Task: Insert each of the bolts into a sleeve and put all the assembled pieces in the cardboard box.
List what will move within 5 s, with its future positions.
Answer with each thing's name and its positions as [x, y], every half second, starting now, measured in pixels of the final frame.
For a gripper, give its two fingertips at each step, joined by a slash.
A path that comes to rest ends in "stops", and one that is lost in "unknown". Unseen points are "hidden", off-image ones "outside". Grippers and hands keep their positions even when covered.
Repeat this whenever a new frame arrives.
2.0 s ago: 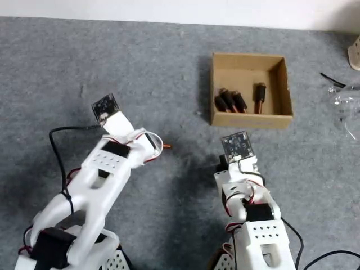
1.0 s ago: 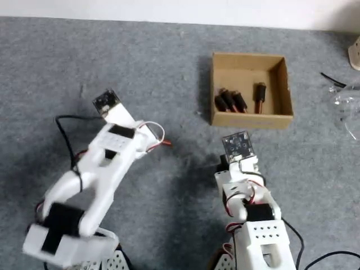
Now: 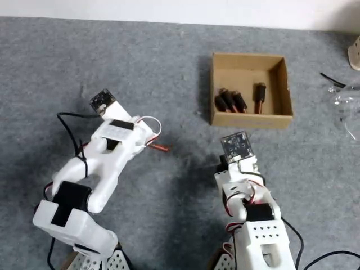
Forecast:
copper bolt: [153, 146] [149, 150] [143, 154] [136, 156] [134, 149] [131, 139] [129, 135] [129, 136] [129, 133] [136, 129] [146, 124]
black sleeve: [225, 162] [225, 162] [225, 163] [225, 163] [225, 163] [225, 162] [227, 158] [215, 145] [195, 140] [187, 143] [186, 145]
left gripper: [138, 146]/[145, 138] [137, 146]/[144, 140] [134, 147]/[141, 143] [129, 147]/[137, 145] [128, 141]/[137, 139] [125, 131]/[136, 128] [123, 127]/[135, 124] [123, 128]/[135, 125] [123, 126]/[135, 122] [126, 122]/[139, 117] [133, 119]/[146, 113]
right gripper: [220, 165]/[231, 161] [220, 165]/[231, 161] [220, 165]/[231, 161] [220, 165]/[231, 161] [220, 165]/[231, 161] [220, 165]/[231, 161] [221, 160]/[232, 156] [208, 147]/[220, 142] [188, 143]/[200, 136] [181, 146]/[192, 138] [180, 148]/[191, 139]

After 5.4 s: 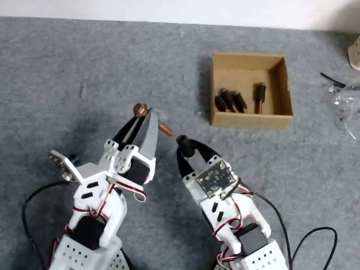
copper bolt: [154, 120] [169, 130] [176, 140] [181, 147] [186, 151] [190, 149] [214, 141] [231, 134] hidden hidden hidden
black sleeve: [186, 146] [183, 148] [183, 151] [183, 151] [184, 149] [189, 147] [213, 139] [230, 132] hidden hidden hidden
left gripper: [138, 116]/[151, 110] [155, 124]/[168, 118] [163, 133]/[176, 129] [156, 133]/[173, 129] [139, 126]/[159, 121] [119, 119]/[131, 113] [111, 121]/[115, 123] [105, 121]/[109, 123] stops
right gripper: [179, 149]/[191, 141] [175, 151]/[187, 143] [176, 153]/[188, 144] [176, 153]/[189, 144] [177, 151]/[189, 142] [181, 148]/[193, 140] [205, 140]/[218, 134] [223, 132]/[236, 129] [232, 122]/[245, 121] [243, 109]/[256, 108] [254, 96]/[266, 96]

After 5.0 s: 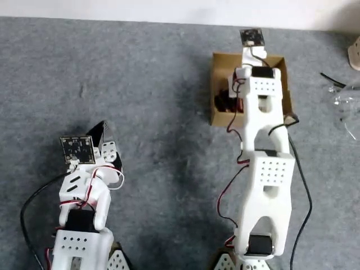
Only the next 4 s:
left gripper: [103, 121]/[107, 123] [103, 121]/[107, 123] [103, 121]/[107, 123] [103, 121]/[108, 123] [103, 121]/[109, 123] [103, 121]/[108, 123] [103, 121]/[107, 123] [102, 151]/[107, 152] [101, 181]/[106, 182]
right gripper: [254, 96]/[266, 96] [255, 91]/[274, 92] [264, 71]/[285, 73] [262, 81]/[286, 83] [259, 91]/[287, 92] [240, 131]/[271, 127] [224, 161]/[259, 154] [225, 178]/[250, 172] [227, 196]/[240, 191]

